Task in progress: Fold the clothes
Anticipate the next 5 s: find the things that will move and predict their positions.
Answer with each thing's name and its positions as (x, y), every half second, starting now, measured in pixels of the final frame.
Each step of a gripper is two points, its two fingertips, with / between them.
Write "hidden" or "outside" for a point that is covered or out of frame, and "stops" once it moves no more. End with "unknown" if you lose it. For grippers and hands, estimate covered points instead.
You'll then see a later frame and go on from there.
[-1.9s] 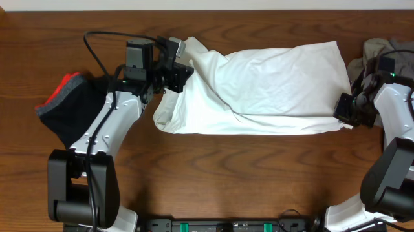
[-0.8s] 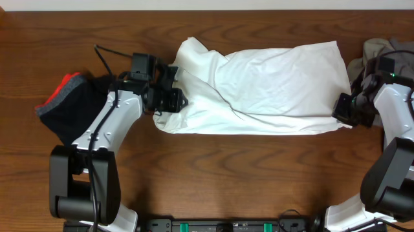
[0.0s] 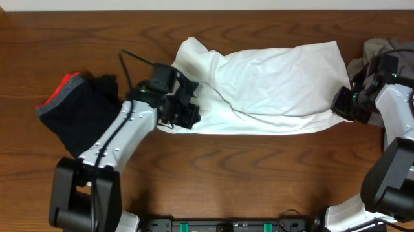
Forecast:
robot's left gripper: (199, 118)/(200, 119) (193, 122)/(193, 122) (188, 118)/(189, 118) (188, 118)/(189, 118) (188, 118)/(189, 118) (188, 118)/(189, 118) (188, 118)/(189, 118) (188, 118)/(189, 118) (188, 119)/(188, 119) (187, 122)/(188, 122) (185, 125)/(186, 125)
robot's right gripper: (335, 112)/(335, 112) (341, 109)/(341, 109) (342, 107)/(342, 107) (344, 98)/(345, 99) (344, 97)/(346, 99) (350, 85)/(350, 86) (350, 97)/(357, 102) (352, 105)/(358, 109) (345, 103)/(358, 110) (344, 105)/(356, 112) (348, 110)/(348, 110)

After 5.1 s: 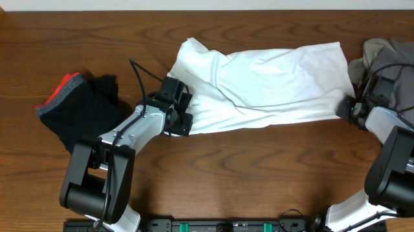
white t-shirt: (255, 88) (261, 99) (265, 108) (263, 113) stops
robot's left gripper: (184, 126)/(184, 126) (175, 130)/(176, 130) (173, 135)/(174, 136) (163, 142)/(163, 142) (160, 121)/(161, 121) (184, 124)/(186, 125) (188, 126)/(190, 127) (189, 130)/(191, 130) stops
robot's right gripper: (349, 113)/(349, 113) (359, 137)/(359, 137) (360, 152)/(360, 152) (361, 154)/(361, 154) (359, 153)/(360, 153) (345, 140)/(351, 145) (345, 142)/(353, 147) (344, 142)/(346, 143) (349, 130)/(349, 130) (349, 121)/(352, 124) (316, 110)/(320, 111)

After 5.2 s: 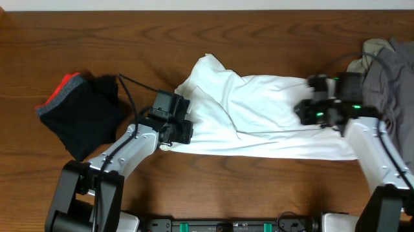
white t-shirt: (263, 115) (263, 115) (263, 115) (264, 114) (264, 114) (264, 114) (264, 114) (265, 113) (265, 113) (265, 113) (252, 115)
robot's left gripper: (188, 131)/(190, 131) (188, 131)/(190, 131) (188, 131)/(190, 131) (188, 131)/(190, 131) (188, 131)/(190, 132) (188, 132)/(190, 133) (185, 136)/(187, 136) (182, 135)/(183, 135) (179, 135)/(180, 135) (174, 133)/(175, 133) (151, 130)/(152, 130)
robot's right gripper: (288, 111)/(292, 111) (242, 129)/(246, 125) (232, 143)/(236, 139) (239, 125)/(239, 125) (246, 111)/(252, 107) (252, 133)/(255, 131) (271, 134)/(275, 132) (284, 134)/(288, 132) (299, 131)/(305, 130) (311, 130)/(317, 130) (309, 129)/(318, 129)

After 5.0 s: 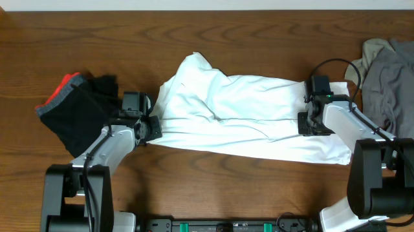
white t-shirt: (252, 115) (250, 115) (249, 116) (248, 116) (248, 117) (248, 124) (248, 133) stops
robot's left gripper: (151, 130)/(152, 130) (149, 131)/(150, 131) (147, 129)/(151, 128) (156, 118)/(162, 118) (166, 129)/(171, 129) (169, 153)/(175, 152) (171, 161)/(174, 160) (165, 116)/(179, 116) (166, 73)/(180, 71) (180, 87)/(186, 86) (187, 91)/(188, 91)
robot's right gripper: (309, 129)/(318, 129) (314, 123)/(328, 125) (314, 127)/(328, 131) (304, 123)/(317, 126) (295, 133)/(307, 136) (300, 152)/(315, 155) (302, 145)/(321, 148) (304, 129)/(324, 132) (305, 128)/(326, 132) (305, 128)/(326, 132) (312, 107)/(330, 111)

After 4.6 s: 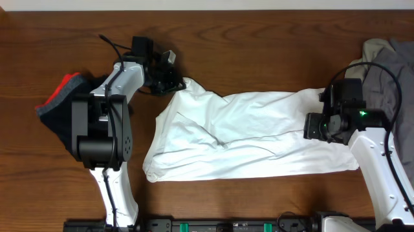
white t-shirt: (247, 135) (250, 135) (250, 135) (250, 135) (250, 135) (250, 135) (250, 138) (244, 145) (243, 148) stops
robot's left gripper: (183, 87)/(186, 86) (186, 95)/(186, 94) (184, 100)/(184, 100) (183, 100)/(184, 100) (183, 100)/(183, 100) (183, 100)/(183, 100) (177, 94)/(177, 94) (167, 116)/(167, 116) (166, 137)/(167, 136) stops
robot's right gripper: (305, 128)/(326, 131) (319, 98)/(338, 103) (323, 87)/(344, 93) (325, 86)/(345, 92) (329, 85)/(343, 89) (335, 89)/(335, 89) (346, 89)/(347, 89) (358, 111)/(361, 112) (355, 116)/(360, 118) (339, 126)/(350, 130) (335, 123)/(350, 128)

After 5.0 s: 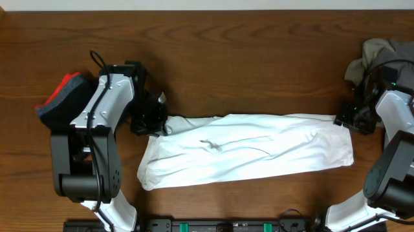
white t-shirt: (243, 149) (243, 149) (243, 149) (243, 151) (243, 154) (243, 155) (244, 159) (245, 159) (249, 146) (250, 143) (250, 143)
robot's left gripper: (166, 135)/(167, 135) (166, 134)/(167, 134) (166, 134)/(167, 134) (165, 140)/(166, 140) (165, 141)/(165, 141) (166, 146)/(166, 146) (170, 173)/(171, 173) (168, 172)/(171, 171) (172, 140)/(179, 138) (172, 136)/(179, 135) (172, 136)/(180, 135)
robot's right gripper: (335, 123)/(350, 128) (335, 120)/(347, 127) (338, 128)/(341, 130) (341, 134)/(341, 134) (345, 137)/(345, 137) (344, 141)/(344, 141) (351, 142)/(351, 142) (352, 141)/(352, 141) (353, 141)/(353, 141) (356, 142)/(356, 142) (347, 124)/(351, 126)

